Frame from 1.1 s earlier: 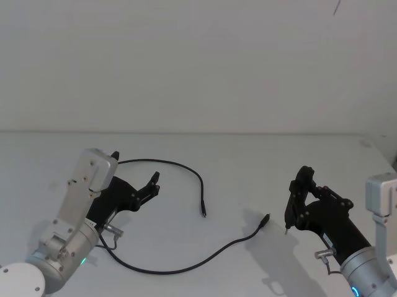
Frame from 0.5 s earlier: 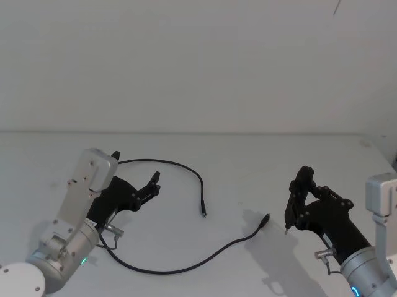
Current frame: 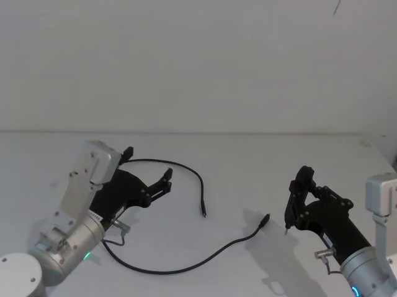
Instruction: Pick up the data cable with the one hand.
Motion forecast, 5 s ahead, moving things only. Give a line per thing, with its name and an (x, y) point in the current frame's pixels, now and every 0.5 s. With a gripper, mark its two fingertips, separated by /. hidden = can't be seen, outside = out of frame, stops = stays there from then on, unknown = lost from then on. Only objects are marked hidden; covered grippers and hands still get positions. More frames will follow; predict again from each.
black data cable: (163, 215) (163, 215) (163, 215) (163, 215) (163, 215) (163, 215) (164, 215) (160, 215) (157, 214) (153, 213) (152, 214)
black test pen: (296, 198) (296, 198) (296, 198) (296, 198) (296, 198) (296, 198) (296, 198) (295, 195) (294, 192) (293, 189) (278, 173)
robot's left gripper: (134, 146)/(172, 169) (172, 163)/(206, 190) (194, 188)/(223, 221) (208, 208)/(234, 243) (216, 218)/(240, 255) (224, 230)/(241, 257) (232, 246)/(238, 256) (231, 242)/(233, 245) (218, 242)/(219, 245) (211, 246)/(213, 249) (210, 247)/(211, 250)
robot's right gripper: (294, 181)/(306, 178) (294, 181)/(306, 178) (295, 181)/(306, 178) (294, 181)/(306, 178) (294, 181)/(306, 178) (294, 181)/(306, 178) (294, 181)/(306, 178) (294, 181)/(306, 178) (294, 181)/(306, 178) (292, 172)/(304, 169) (276, 152)/(289, 149)

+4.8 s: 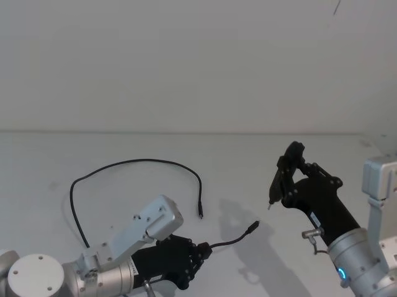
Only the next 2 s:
black test pen: (283, 174) (271, 173) (272, 183) (271, 187) (269, 191)
robot's right gripper: (283, 156)/(295, 153) (271, 155)/(283, 152) (272, 165)/(284, 162) (270, 171)/(282, 167) (269, 175)/(280, 172)

